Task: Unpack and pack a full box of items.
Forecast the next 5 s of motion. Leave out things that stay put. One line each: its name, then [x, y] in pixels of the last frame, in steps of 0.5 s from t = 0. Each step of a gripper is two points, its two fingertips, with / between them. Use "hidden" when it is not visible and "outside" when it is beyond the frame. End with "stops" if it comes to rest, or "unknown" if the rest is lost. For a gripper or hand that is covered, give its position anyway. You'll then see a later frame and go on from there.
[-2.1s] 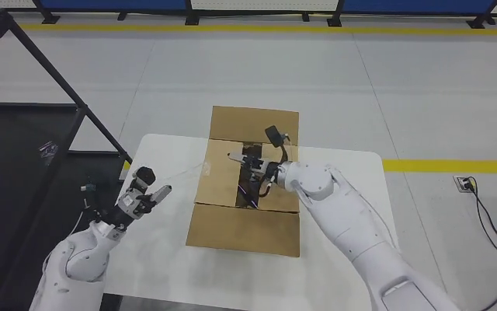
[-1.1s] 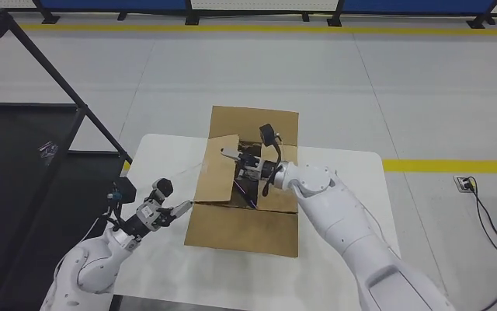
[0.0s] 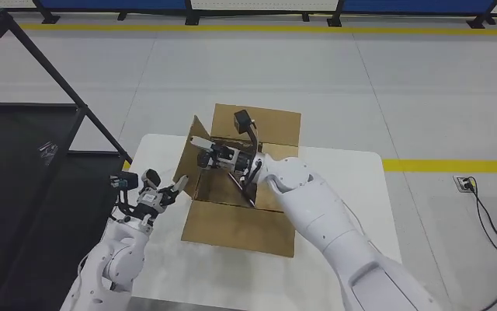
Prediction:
robot's left gripper: [150, 172]/[187, 177] [129, 184]/[167, 183] [131, 188]/[169, 186] [123, 161]/[164, 163] [184, 148]/[224, 164] [228, 156]/[264, 173] [242, 174]/[270, 181] [253, 188]/[276, 187] [267, 177]/[289, 180] [288, 167]/[314, 174] [313, 173]/[343, 181]
robot's right gripper: [193, 138]/[200, 156] [216, 132]/[217, 147] [229, 146]/[225, 148] [231, 159]/[226, 151] [285, 173]/[277, 154] [314, 179]/[304, 161] [313, 185]/[305, 165] [344, 188]/[332, 170] [347, 188]/[333, 170] [381, 185]/[362, 164] [445, 200]/[419, 177]

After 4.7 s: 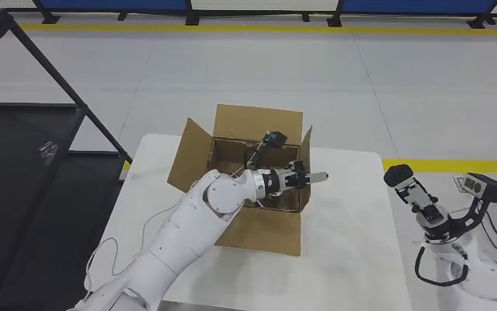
small spray can: hidden [257, 179] [257, 179] [257, 179] [257, 179] [257, 179] [257, 179] [257, 179] [257, 179] [253, 170] [296, 165]
robot's left gripper: [300, 168]/[327, 176] [316, 180]/[349, 189] [316, 187]/[350, 197] [305, 148]/[329, 154] [243, 129]/[256, 135] [187, 160]/[195, 170] [184, 159]/[191, 165] [157, 164]/[154, 165] stops
robot's right gripper: [415, 190]/[392, 167] [452, 203]/[425, 180] [444, 197]/[418, 175] [436, 192]/[411, 172] [291, 208]/[312, 168] [242, 200]/[272, 165] [238, 202]/[269, 170] [244, 187]/[276, 166] [241, 185]/[269, 169] [246, 169]/[254, 164] [241, 166]/[250, 159]

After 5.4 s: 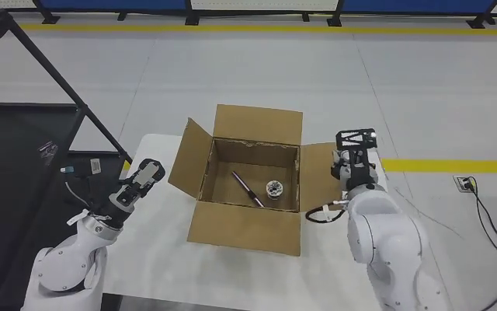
small spray can: [340, 162] [360, 184] [361, 191] [361, 191] hidden [361, 191] [361, 191] [361, 191] [361, 191] hidden hidden
round silver metal part: [274, 190] [274, 190] [274, 190] [274, 190] [274, 190] [274, 190] [274, 190] [266, 180] [255, 169] [296, 172] [343, 194]
robot's right gripper: [336, 153]/[351, 152] [359, 176]/[371, 178] [359, 185]/[369, 187] [353, 171]/[396, 181] [291, 150]/[340, 134] [248, 196]/[278, 169] [253, 199]/[285, 180] [261, 193]/[274, 185] [247, 173]/[259, 164] [265, 170]/[280, 159] [347, 200]/[367, 197]

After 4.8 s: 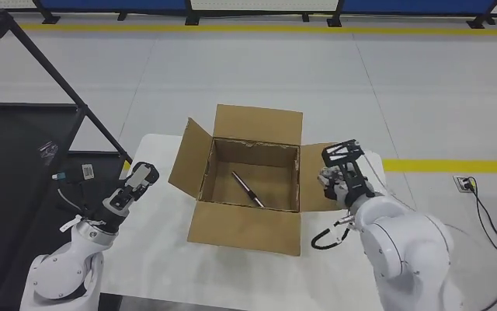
round silver metal part: [328, 176] [365, 219] [361, 217] [361, 217] hidden hidden [361, 217] stops
robot's left gripper: [151, 167]/[145, 168] [151, 167]/[145, 167] [151, 167]/[145, 167] [151, 167]/[145, 168] [146, 167]/[139, 168] [129, 170]/[117, 171] stops
robot's right gripper: [321, 177]/[341, 171] [359, 218]/[378, 218] [355, 217]/[371, 218] [346, 207]/[382, 211] [299, 163]/[350, 148] [222, 193]/[253, 164] [224, 205]/[257, 182] [220, 208]/[253, 185] [245, 194]/[275, 168] [253, 201]/[280, 174] [245, 198]/[272, 171]

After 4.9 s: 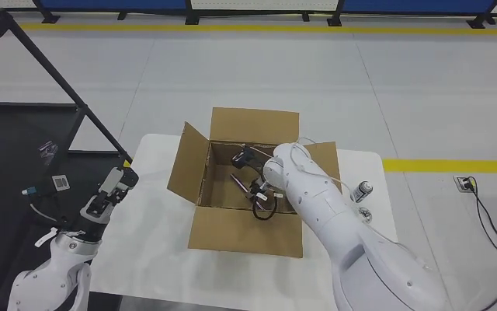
robot's right gripper: [245, 198]/[272, 171] [238, 194]/[265, 168] [231, 183]/[255, 155] [241, 199]/[271, 164] [261, 198]/[294, 166] [263, 209]/[287, 172] [257, 209]/[281, 171] [236, 203]/[266, 173] [230, 203]/[263, 180] [228, 204]/[261, 181] [221, 211]/[252, 186]

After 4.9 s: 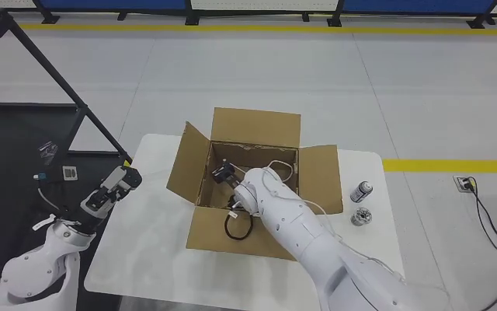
cardboard box: [251, 179] [249, 182] [248, 186] [250, 189] [251, 191] stops
metal rod with black band: [248, 193] [245, 197] [243, 201] [245, 204] [246, 206] [245, 208] [245, 209] [245, 209] [244, 208] stops
robot's left gripper: [135, 171]/[121, 169] [137, 171]/[123, 168] [136, 170]/[121, 168] [137, 170]/[124, 168] [140, 171]/[128, 170] [132, 173]/[117, 172] [125, 172]/[108, 170] [125, 171]/[107, 168] [125, 171]/[108, 168] [129, 172]/[113, 170] [136, 172]/[122, 172]
robot's right gripper: [223, 210]/[255, 186] [215, 218]/[245, 189] [237, 208]/[268, 181] [261, 218]/[288, 186] [259, 235]/[283, 197] [235, 222]/[268, 195] [231, 218]/[262, 200] [240, 216]/[256, 207] [244, 217]/[255, 211] [245, 207]/[246, 206] [235, 198]/[236, 198]

